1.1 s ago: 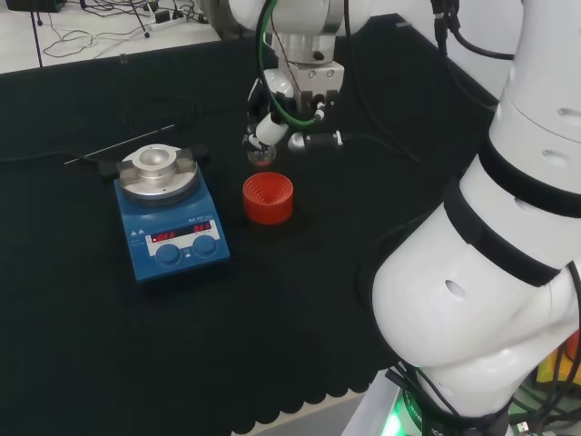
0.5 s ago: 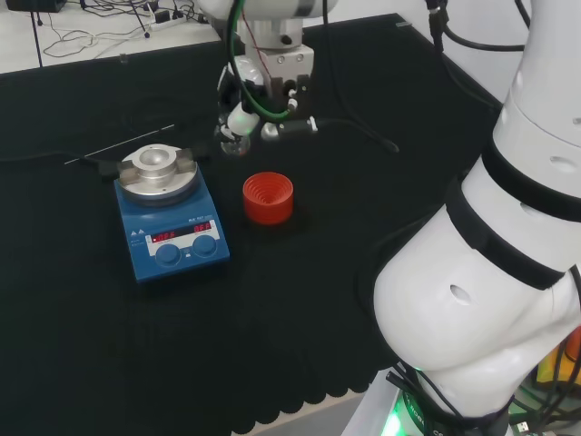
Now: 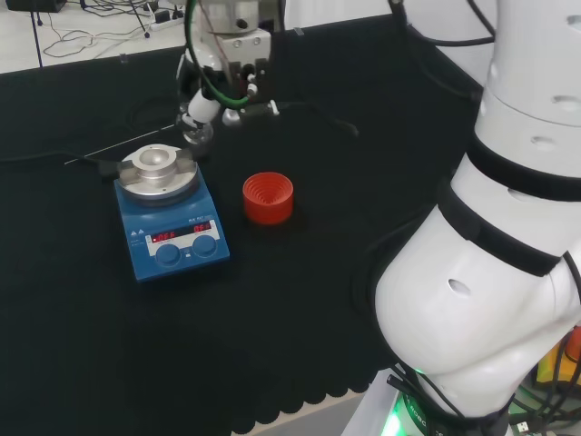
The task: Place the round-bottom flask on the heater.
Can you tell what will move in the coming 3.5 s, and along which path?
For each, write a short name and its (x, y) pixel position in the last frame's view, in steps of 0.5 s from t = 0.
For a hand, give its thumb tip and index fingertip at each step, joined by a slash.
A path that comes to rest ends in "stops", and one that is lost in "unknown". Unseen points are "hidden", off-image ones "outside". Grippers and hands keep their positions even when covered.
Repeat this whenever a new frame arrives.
round-bottom glass flask: (197, 131) (159, 134) (150, 149) (152, 156) stops
five-fingered robot hand: (184, 123)/(188, 114) (147, 126)/(150, 116) (137, 139)/(141, 128) (140, 148)/(142, 135) (142, 146)/(144, 134) (145, 145)/(144, 133) (146, 141)/(147, 128) (148, 136)/(149, 124)

